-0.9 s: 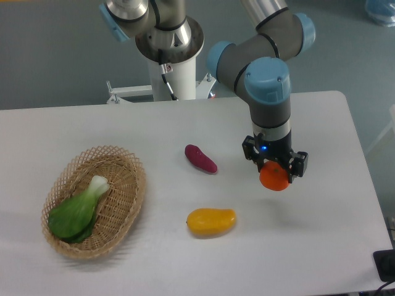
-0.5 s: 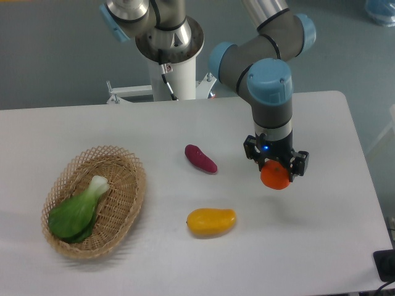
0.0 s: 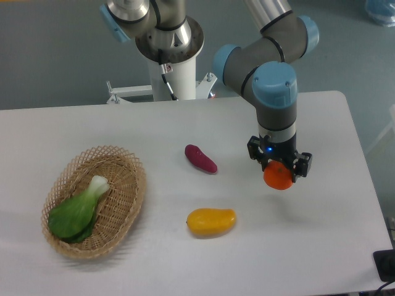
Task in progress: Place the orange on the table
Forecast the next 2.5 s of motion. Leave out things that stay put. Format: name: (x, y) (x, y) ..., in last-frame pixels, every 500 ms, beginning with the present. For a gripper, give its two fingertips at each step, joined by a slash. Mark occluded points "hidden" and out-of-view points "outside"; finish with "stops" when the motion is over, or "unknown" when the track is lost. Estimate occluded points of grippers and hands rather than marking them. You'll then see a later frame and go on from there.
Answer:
orange: (278, 175) (258, 167) (252, 161) (249, 157) stops
gripper: (293, 179)/(268, 170) (270, 172)/(249, 161) (262, 161)/(243, 149) (264, 161)/(238, 145) (266, 160)/(239, 145) (305, 177)/(271, 164)

